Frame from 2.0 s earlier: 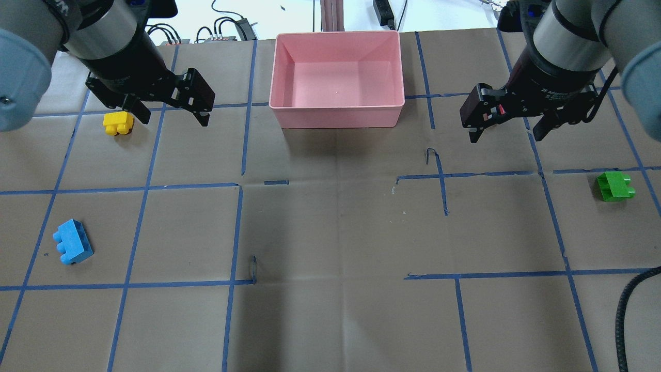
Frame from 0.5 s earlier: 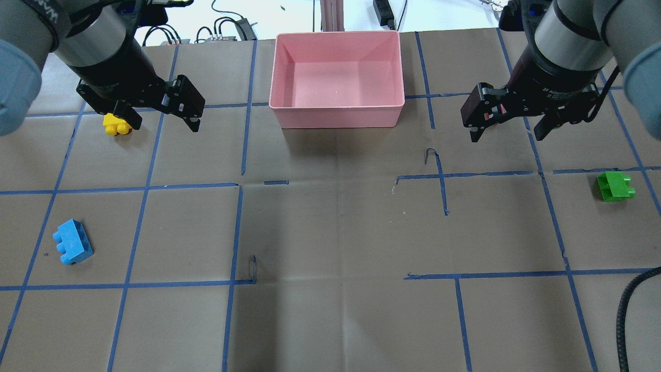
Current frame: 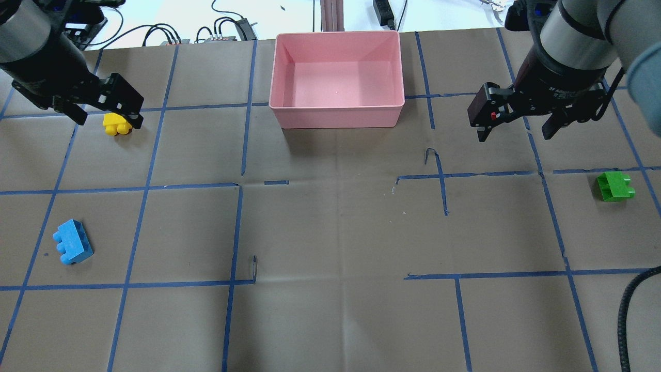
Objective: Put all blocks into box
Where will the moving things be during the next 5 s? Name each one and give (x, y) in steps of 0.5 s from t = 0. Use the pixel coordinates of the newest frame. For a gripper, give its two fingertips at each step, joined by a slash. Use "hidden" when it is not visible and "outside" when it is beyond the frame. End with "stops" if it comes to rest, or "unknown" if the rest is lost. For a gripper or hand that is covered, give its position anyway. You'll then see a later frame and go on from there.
robot's left gripper: (88, 124)/(138, 126) outside/(45, 136) outside outside outside/(16, 227) (3, 258)/(43, 232) (24, 252)/(60, 228) (42, 241)/(75, 218) (52, 240)/(84, 219) (57, 247)/(90, 227) (53, 251)/(82, 233)
robot's right gripper: (483, 137)/(543, 135) (551, 131)/(613, 122) (652, 130)/outside outside (654, 156)/outside (625, 156)/outside (594, 159)/(631, 166) (607, 176)/(648, 179) (611, 179)/(652, 180) (607, 181)/(647, 181) (602, 186)/(640, 186)

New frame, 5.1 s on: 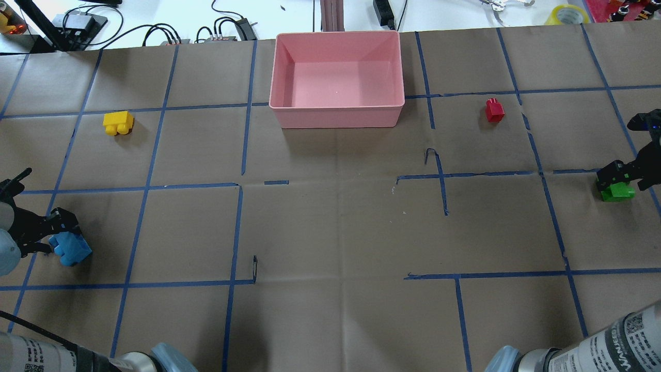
blue block: (70, 245) (68, 245) (64, 243) (50, 224) (26, 164) (67, 104) (166, 72) (255, 51) (295, 69) (302, 72) (309, 93)
green block: (616, 186) (616, 186) (616, 186) (616, 186) (620, 185) (634, 170) (648, 141) (649, 110) (594, 77) (524, 63) (492, 36)
robot's left gripper: (54, 251)/(81, 233) (57, 249)/(80, 234) (59, 250)/(81, 236) (43, 232)/(67, 218) (10, 166)/(38, 153) (51, 97)/(80, 90) (151, 48)/(179, 44) (246, 48)/(272, 46) (285, 67)/(308, 67) (290, 61)/(314, 60) (276, 37)/(313, 34)
robot's right gripper: (601, 187)/(640, 187) (599, 190)/(637, 190) (602, 189)/(636, 189) (601, 189)/(635, 189) (605, 190)/(630, 190) (625, 177)/(653, 176) (658, 161)/outside (648, 118)/outside (570, 80)/(603, 76) (504, 64)/(535, 61) (474, 38)/(504, 35)

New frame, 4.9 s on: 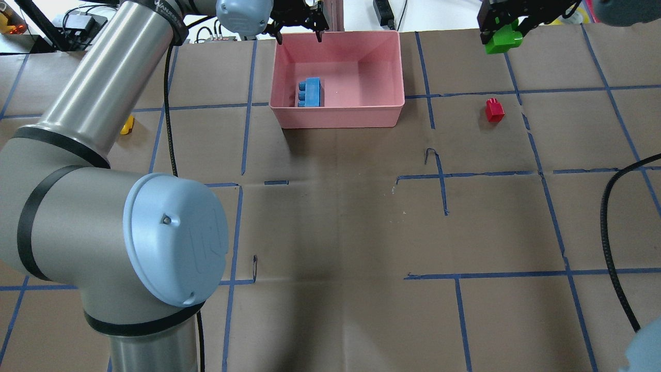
green block: (503, 38) (436, 21) (364, 18) (336, 49) (346, 78) (354, 96) stops
robot's left gripper: (279, 42)/(315, 39) (214, 15)/(254, 10) (110, 19)/(150, 14) (68, 45)/(106, 44) (63, 52)/(84, 71) (51, 64)/(53, 92) (85, 99)/(75, 125) (111, 108)/(104, 134) (114, 105)/(108, 131) (119, 110)/(114, 136) (125, 115)/(120, 141)
robot's right gripper: (482, 40)/(512, 37) (417, 24)/(446, 23) (349, 20)/(375, 23) (323, 53)/(347, 55) (319, 54)/(353, 57) (328, 45)/(367, 48) (404, 44)/(451, 42) (463, 54)/(512, 49) (494, 58)/(538, 54) (497, 85)/(537, 81) (490, 97)/(526, 90)

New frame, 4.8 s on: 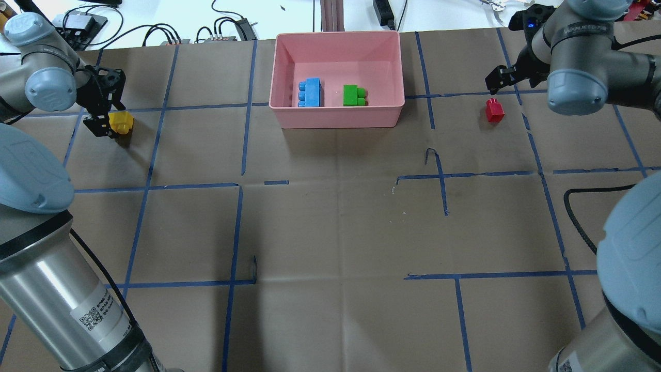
yellow block: (118, 123) (118, 123) (118, 123) (118, 123) (115, 120) (106, 93) (139, 57) (204, 45) (268, 49) (298, 60) (296, 78)
red block: (495, 110) (495, 110) (495, 110) (495, 110) (495, 110) (495, 110) (499, 104) (509, 91) (519, 76) (515, 67) (497, 65)
robot's left gripper: (122, 113)/(116, 139) (126, 116)/(120, 142) (123, 118)/(118, 144) (122, 121)/(118, 141) (120, 120)/(116, 137) (102, 91)/(101, 110) (136, 54)/(138, 74) (217, 28)/(223, 47) (286, 34)/(292, 53) (298, 52)/(303, 70) (287, 32)/(297, 60)
robot's right gripper: (493, 91)/(530, 85) (488, 105)/(523, 98) (485, 114)/(518, 108) (485, 111)/(518, 107) (484, 111)/(516, 108) (482, 116)/(513, 113) (491, 115)/(503, 114) (502, 95)/(515, 94) (516, 77)/(532, 75) (501, 73)/(517, 71) (487, 71)/(503, 70)

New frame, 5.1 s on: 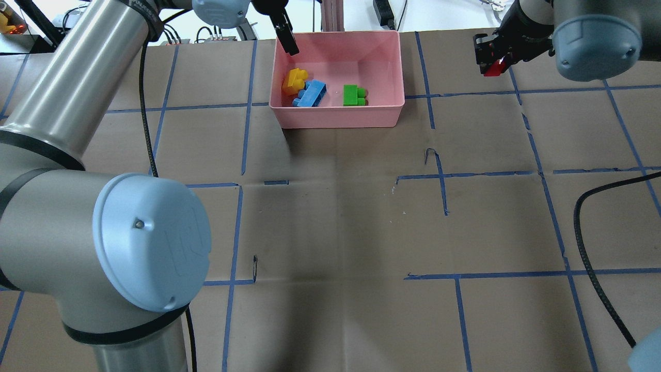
red block: (494, 65) (433, 58) (358, 52) (336, 47) (331, 64) (334, 95) stops
robot's left gripper: (281, 26)/(292, 55) (203, 15)/(218, 42) (154, 47)/(182, 63) (142, 70)/(183, 67) (139, 86)/(184, 71) (149, 106)/(198, 94) (158, 105)/(206, 93) (156, 111)/(205, 98) (153, 111)/(203, 99) (155, 110)/(207, 103) (156, 109)/(208, 104)
robot's right gripper: (482, 70)/(498, 69) (421, 63)/(437, 63) (348, 58)/(363, 59) (317, 51)/(331, 52) (305, 48)/(342, 51) (311, 48)/(349, 50) (344, 48)/(385, 44) (399, 54)/(447, 46) (427, 112)/(480, 102) (439, 147)/(495, 137) (457, 154)/(514, 148)

